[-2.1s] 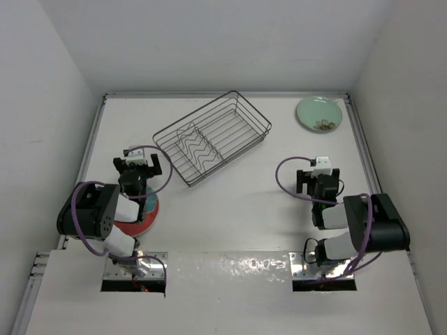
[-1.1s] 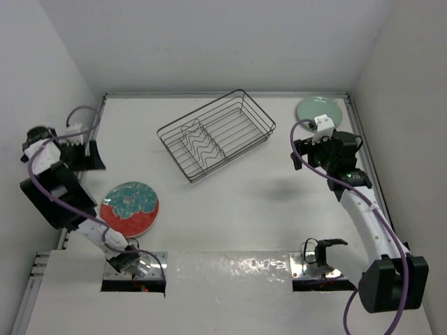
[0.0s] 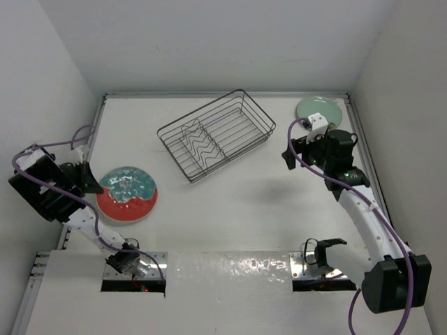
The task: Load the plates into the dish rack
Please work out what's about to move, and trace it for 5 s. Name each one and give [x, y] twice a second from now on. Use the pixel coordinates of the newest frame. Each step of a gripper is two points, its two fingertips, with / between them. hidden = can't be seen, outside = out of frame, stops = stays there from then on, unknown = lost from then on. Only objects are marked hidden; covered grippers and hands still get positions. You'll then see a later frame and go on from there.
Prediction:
red and teal plate: [126, 194] [118, 153] [124, 113] [166, 84] [189, 103] [194, 115] [195, 126] stops
pale green flower plate: [319, 114] [319, 114] [319, 114] [319, 114] [319, 114] [319, 114] [319, 114] [319, 114] [319, 114] [317, 114] [315, 124]
robot's left gripper: [102, 191]/[102, 191] [94, 137]/[94, 137] [105, 99]/[105, 99] [158, 58]/[158, 58] [183, 83]/[183, 83] [189, 95]/[189, 95] [190, 105]/[190, 105] [183, 84]/[196, 97] [181, 76]/[195, 89] [176, 74]/[191, 84] [176, 72]/[190, 82]
robot's right gripper: [283, 153]/[303, 145] [283, 150]/[303, 143] [283, 148]/[304, 141] [286, 152]/[307, 146] [287, 156]/[308, 150] [289, 159]/[311, 154] [288, 159]/[310, 157] [311, 125]/[323, 136] [324, 119]/[330, 131] [329, 126]/[329, 126] [334, 127]/[334, 127]

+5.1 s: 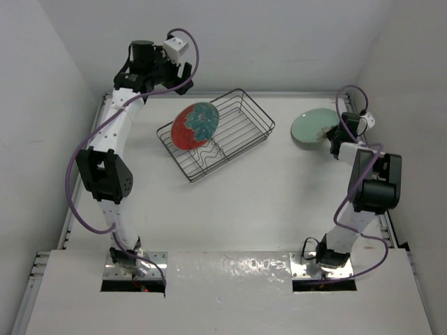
pale green flower plate: [315, 126] [306, 153] [293, 163] [273, 158] [248, 160] [238, 145] [204, 116] [200, 129] [203, 138] stops
robot's left gripper: [176, 73]/[191, 82] [177, 68]/[191, 80] [184, 76]/[196, 89] [220, 99]/[228, 119] [251, 135]/[252, 142] [240, 126]/[240, 127] [199, 101]/[200, 102] [199, 116]/[200, 117] [202, 121]/[205, 126] [197, 76]/[208, 92] [93, 78]/[115, 80]
robot's right gripper: [333, 132]/[333, 132] [328, 149]/[328, 149] [316, 148]/[316, 148] [286, 138]/[286, 138] [261, 136]/[261, 136] [268, 133]/[289, 116] [289, 124]/[317, 113] [289, 126]/[317, 115] [289, 128]/[317, 116] [291, 131]/[319, 122] [319, 159]/[345, 163]

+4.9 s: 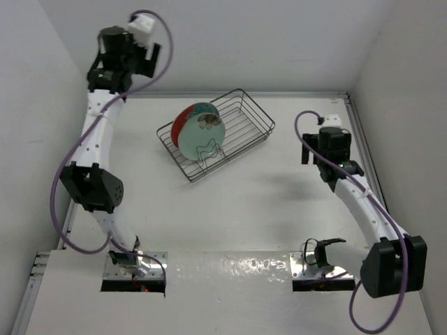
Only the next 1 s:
robot's left gripper: [125, 52]/[148, 61] [101, 142]/[120, 141] [102, 138]/[121, 137]
robot's right gripper: [310, 153]/[337, 153] [319, 163]/[344, 170] [326, 153]/[351, 164]

